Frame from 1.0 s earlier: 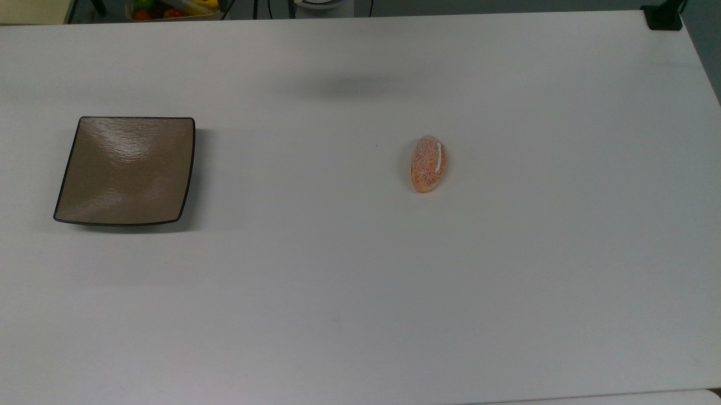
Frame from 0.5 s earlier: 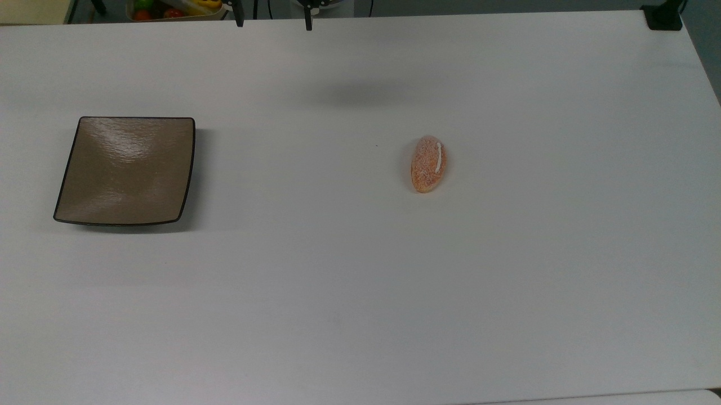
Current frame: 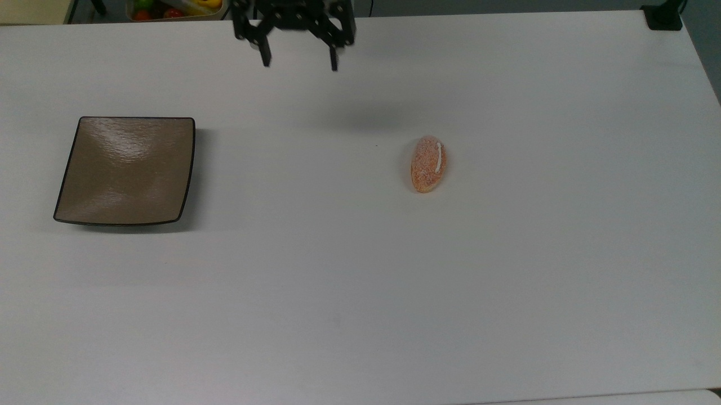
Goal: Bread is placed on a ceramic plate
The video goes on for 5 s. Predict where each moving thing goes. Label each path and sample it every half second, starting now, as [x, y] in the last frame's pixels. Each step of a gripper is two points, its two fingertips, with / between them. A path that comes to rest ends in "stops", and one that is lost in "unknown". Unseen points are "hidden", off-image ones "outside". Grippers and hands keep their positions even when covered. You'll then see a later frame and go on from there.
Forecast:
oval bread roll: [428, 164] [428, 164] [428, 164] [428, 164] [434, 164] [432, 164] [405, 155] [313, 140] [229, 129] [158, 128] [136, 155]
gripper: [273, 67]/[335, 71] [348, 112]/[406, 112] [407, 136]/[461, 133] [422, 164]/[472, 162] [425, 173]/[460, 173] [431, 175]/[452, 176] [409, 157]/[433, 159] [309, 137]/[335, 140] [214, 130]/[241, 133] [150, 126]/[177, 131] [123, 155]/[149, 160]

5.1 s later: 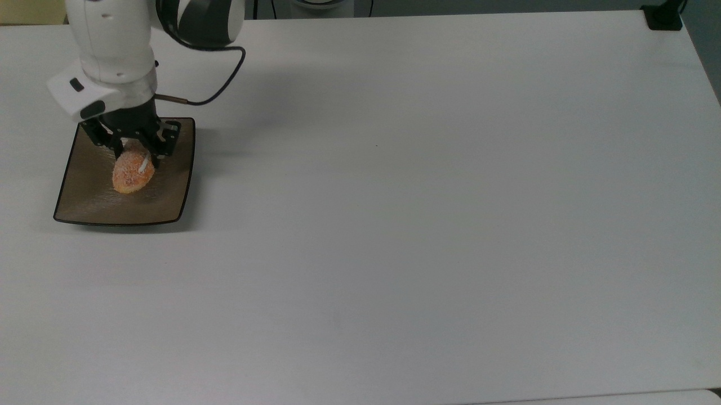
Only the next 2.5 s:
gripper: [125, 165]/[156, 170] [115, 164]/[167, 173] [107, 155]/[160, 170] [134, 68]/[189, 77] [204, 36]/[265, 39] [230, 36]/[293, 40]

